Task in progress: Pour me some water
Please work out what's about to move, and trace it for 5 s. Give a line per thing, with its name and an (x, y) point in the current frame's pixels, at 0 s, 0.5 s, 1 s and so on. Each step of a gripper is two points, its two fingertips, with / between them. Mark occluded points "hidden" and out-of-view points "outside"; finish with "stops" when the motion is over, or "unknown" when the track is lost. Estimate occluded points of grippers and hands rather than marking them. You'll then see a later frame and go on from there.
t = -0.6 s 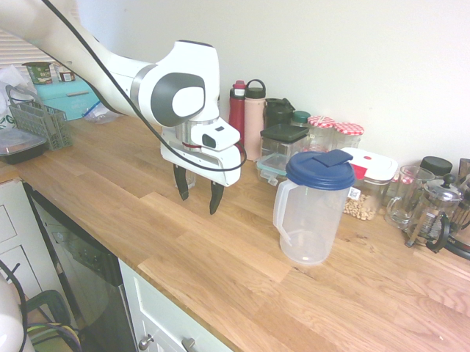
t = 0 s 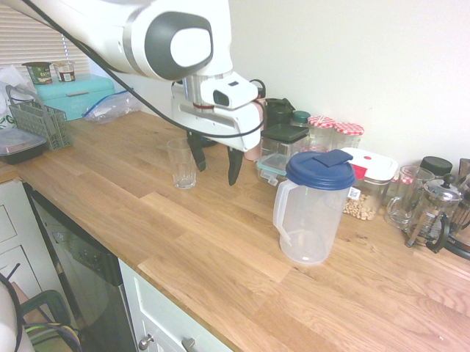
clear plastic pitcher with blue lid: (314, 208) (314, 208) (314, 208) (314, 208) (314, 207) (313, 204) (305, 189) (292, 175) (260, 167) (227, 158) (206, 153)
gripper: (233, 178)/(206, 165) (260, 183)/(230, 166) (291, 199)/(261, 181) (310, 202)/(279, 183) (305, 205)/(283, 190) (297, 201)/(286, 194) (292, 197)/(290, 195) (264, 148)/(261, 147) (219, 117)/(216, 117) (203, 117)/(201, 118) (210, 122)/(207, 123)

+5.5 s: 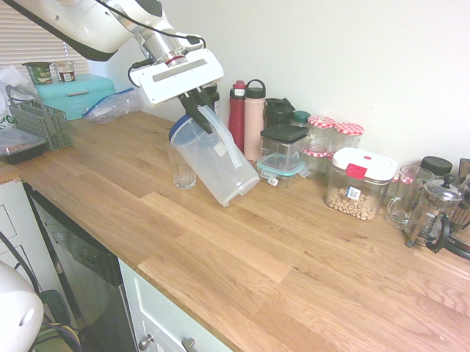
clear plastic pitcher with blue lid: (213, 155) (214, 149) (215, 148) (212, 146) (228, 150) (255, 156) (288, 169) (315, 176) (325, 189) (319, 201) (316, 207)
gripper: (216, 122)/(214, 123) (216, 116)/(214, 117) (218, 113)/(216, 114) (218, 115)/(216, 116) (207, 84)/(204, 85) (228, 93)/(224, 94) (283, 154)/(280, 154) (300, 168)/(297, 168) (302, 189)/(300, 187) (295, 196)/(293, 195) (293, 201)/(291, 199)

